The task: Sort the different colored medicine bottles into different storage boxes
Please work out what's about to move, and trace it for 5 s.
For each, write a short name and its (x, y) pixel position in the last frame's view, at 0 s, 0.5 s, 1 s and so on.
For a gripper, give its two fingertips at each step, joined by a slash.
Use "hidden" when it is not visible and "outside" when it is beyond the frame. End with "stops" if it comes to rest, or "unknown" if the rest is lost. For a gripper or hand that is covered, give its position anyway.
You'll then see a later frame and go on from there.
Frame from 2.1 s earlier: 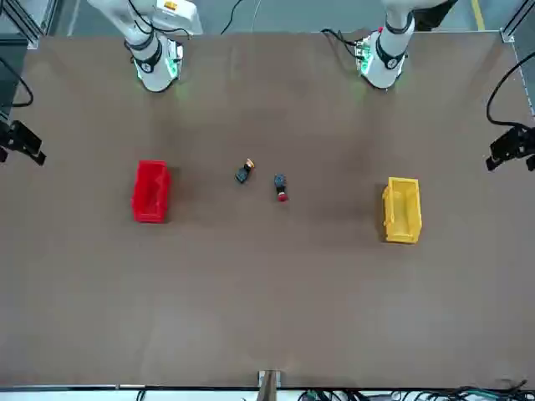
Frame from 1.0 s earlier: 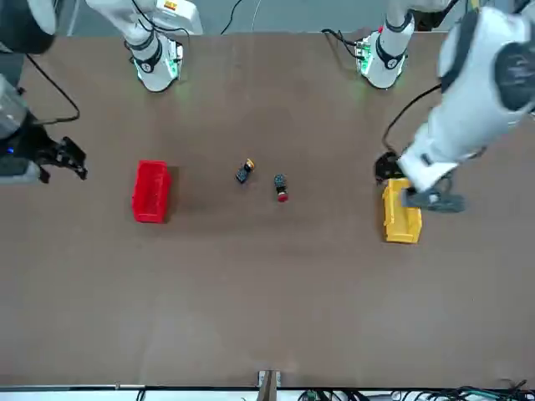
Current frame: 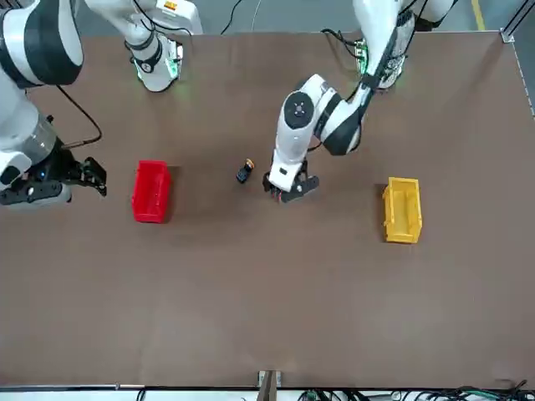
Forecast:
left gripper: (104, 195)/(69, 200) (100, 195)/(64, 200) (101, 195)/(65, 200) (103, 195)/(67, 200) (103, 195)/(67, 200) (103, 195)/(67, 200) (102, 194)/(66, 199) (107, 193)/(72, 197) (138, 201)/(108, 204) (186, 207)/(160, 211) (233, 209)/(210, 213)
right gripper: (266, 190)/(286, 195) (257, 180)/(277, 185) (242, 165)/(261, 170) (237, 167)/(257, 174) (237, 167)/(256, 174) (237, 167)/(255, 174) (238, 168)/(252, 173) (240, 168)/(253, 173) (258, 177)/(271, 182) (307, 185)/(320, 189) (370, 190)/(384, 193)

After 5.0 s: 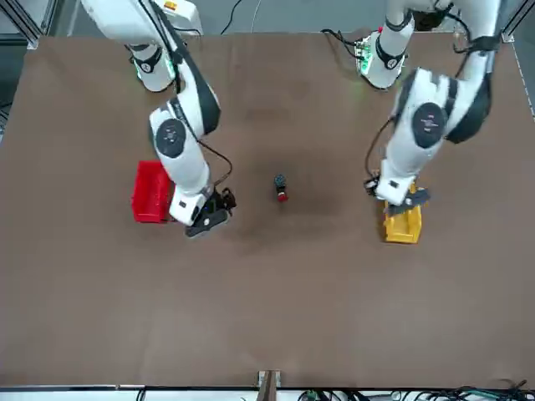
dark bottle with yellow cap: hidden (416, 187) (414, 196) (405, 210) stops
dark bottle with red cap: (281, 188) (281, 188) (281, 188) (281, 188) (281, 188) (278, 193) (232, 210) (163, 222) hidden hidden (155, 184)
left gripper: (233, 209)/(210, 213) (282, 194)/(260, 199) (289, 182)/(267, 191) (289, 182)/(269, 191) (287, 183)/(271, 189) (284, 189)/(271, 193) (239, 205)/(225, 208) (171, 216)/(156, 220) (154, 185)/(142, 191) (148, 180)/(136, 187) (153, 183)/(135, 190)
right gripper: (370, 190)/(384, 193) (410, 190)/(423, 193) (406, 199)/(420, 202) (399, 206)/(414, 210) (407, 206)/(427, 211) (432, 200)/(459, 203) (448, 178)/(483, 176) (460, 155)/(498, 150) (460, 150)/(498, 151) stops

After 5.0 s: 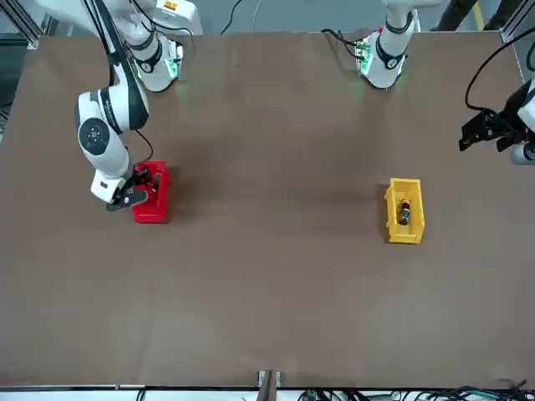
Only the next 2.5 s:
left gripper: (153, 183)/(135, 190) (134, 205)/(107, 209) (87, 204)/(53, 202) (53, 202)/(14, 193) (47, 198)/(8, 188) (50, 198)/(13, 189)

